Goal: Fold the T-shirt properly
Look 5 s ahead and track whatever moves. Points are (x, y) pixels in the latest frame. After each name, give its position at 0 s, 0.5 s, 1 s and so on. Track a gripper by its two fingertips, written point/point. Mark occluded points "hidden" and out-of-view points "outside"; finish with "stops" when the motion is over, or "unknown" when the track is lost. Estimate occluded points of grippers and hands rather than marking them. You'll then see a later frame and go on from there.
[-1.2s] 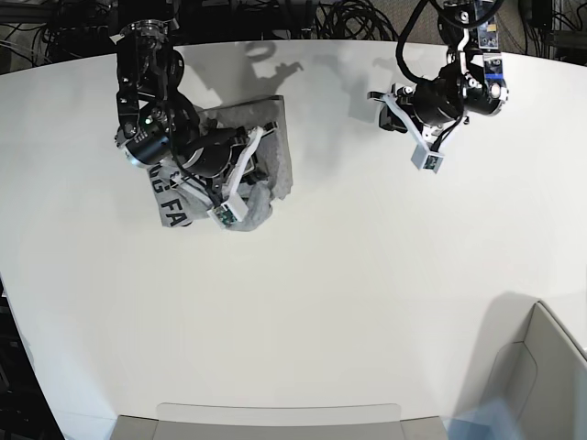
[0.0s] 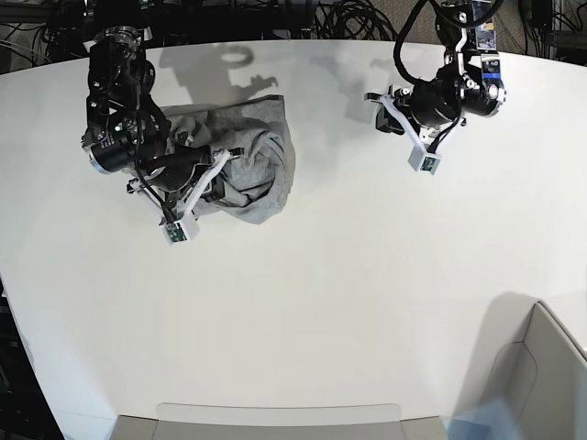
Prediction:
grey T-shirt with black lettering: (219, 160) (218, 162) (220, 158) (223, 155) (225, 154) (226, 155) (238, 161) (258, 165) (262, 165) (267, 172) (270, 187)
robot's left gripper: (381, 123)/(371, 119) (381, 118)/(370, 115) (380, 118)/(370, 114) (380, 122)/(370, 119) (380, 123)/(370, 119) (307, 137)/(307, 137) (263, 117)/(263, 117) (294, 168)/(294, 168) (277, 114)/(277, 113) (315, 175)/(315, 175) (293, 203)/(292, 203)
robot's right gripper: (217, 194)/(216, 194) (281, 108)/(281, 108) (271, 144)/(271, 144) (282, 180)/(282, 180) (319, 180)/(319, 180) (194, 209)/(194, 209) (99, 163)/(98, 163) (102, 159)/(101, 159) (157, 205)/(157, 205) (224, 149)/(224, 149) (102, 192)/(101, 192)

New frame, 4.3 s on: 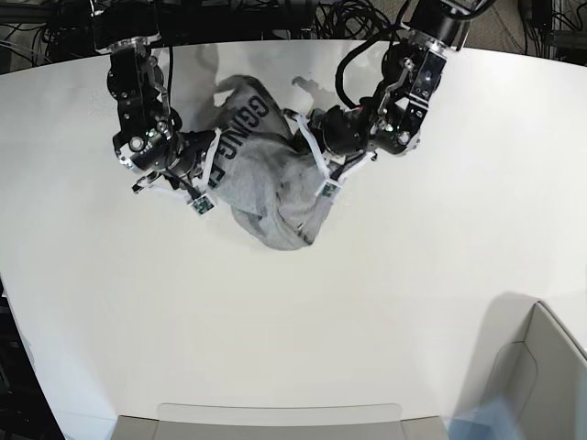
grey T-shirt with black lettering: (266, 167) (269, 181) (272, 195) (313, 216) (412, 247) (449, 228) stops
robot's left gripper: (294, 136)/(293, 136) (305, 195)/(305, 195) (245, 164)/(244, 164) (268, 167)/(268, 167) (389, 203)/(389, 202) (439, 237)/(439, 237) (448, 126)/(448, 126) (431, 26)/(431, 26) outside outside outside
robot's right gripper: (198, 174)/(198, 174) (174, 187)/(174, 187) (77, 159)/(77, 159) (81, 145)/(81, 145) (111, 138)/(110, 138) (111, 155)/(110, 155) (109, 104)/(109, 104) (150, 32)/(150, 33) (182, 2)/(182, 2) outside outside

